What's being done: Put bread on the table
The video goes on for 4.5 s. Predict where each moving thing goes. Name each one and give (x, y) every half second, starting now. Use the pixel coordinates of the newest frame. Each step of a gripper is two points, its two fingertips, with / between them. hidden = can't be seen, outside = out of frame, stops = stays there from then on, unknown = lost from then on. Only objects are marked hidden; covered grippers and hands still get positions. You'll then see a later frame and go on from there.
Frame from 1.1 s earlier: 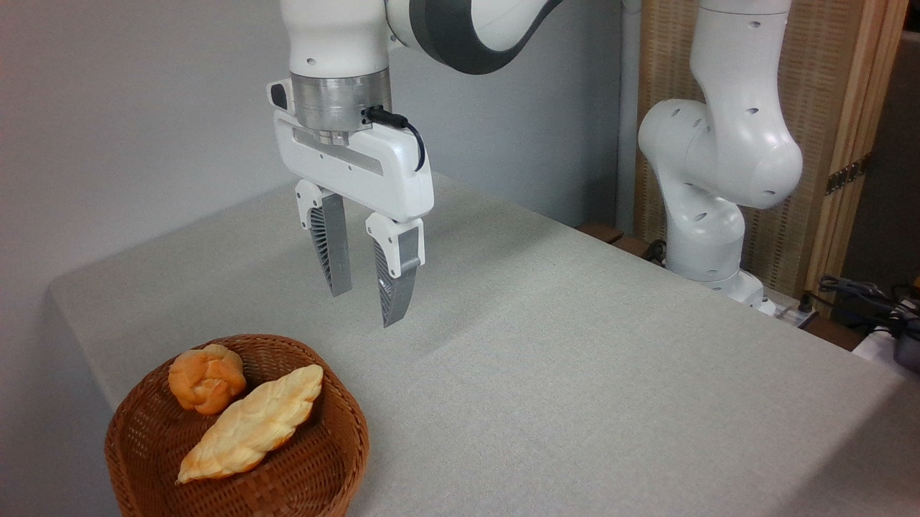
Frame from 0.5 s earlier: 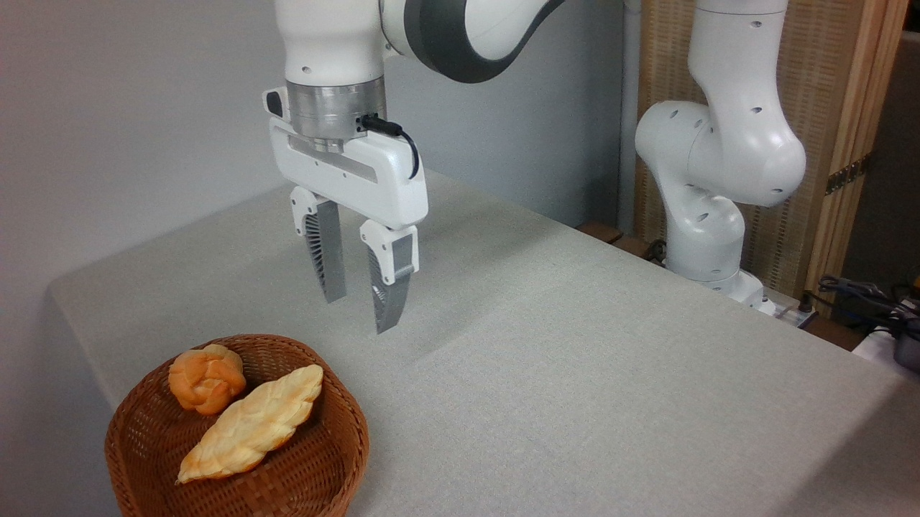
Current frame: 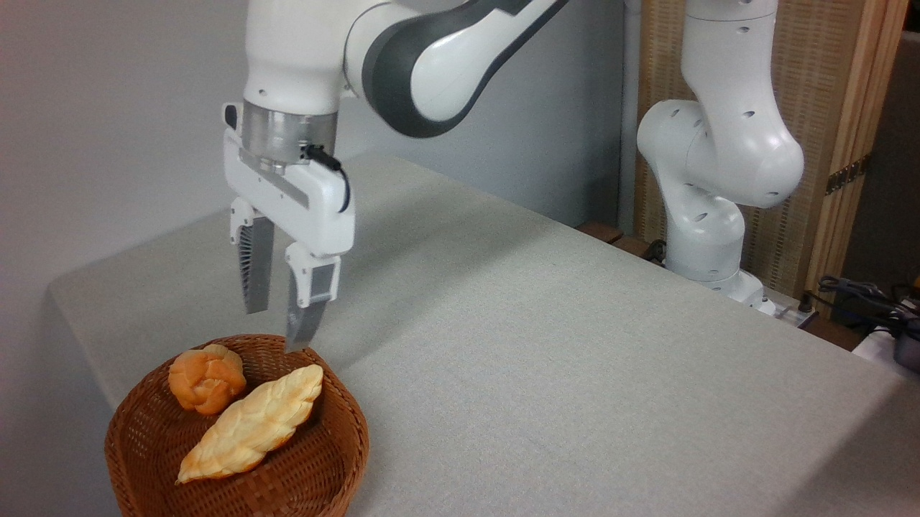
round orange bread roll: (207, 379) (207, 379) (207, 379) (207, 379) (206, 382) (212, 378) (247, 351) (281, 324) (354, 310) (396, 300)
robot gripper: (256, 312)/(292, 352) (208, 340)/(240, 385) (197, 346)/(227, 389) (193, 353)/(221, 398) (191, 356)/(212, 385) (196, 354)/(211, 369) (230, 328)/(244, 342) (263, 302)/(277, 314) (324, 291)/(341, 303) (342, 291)/(365, 309)

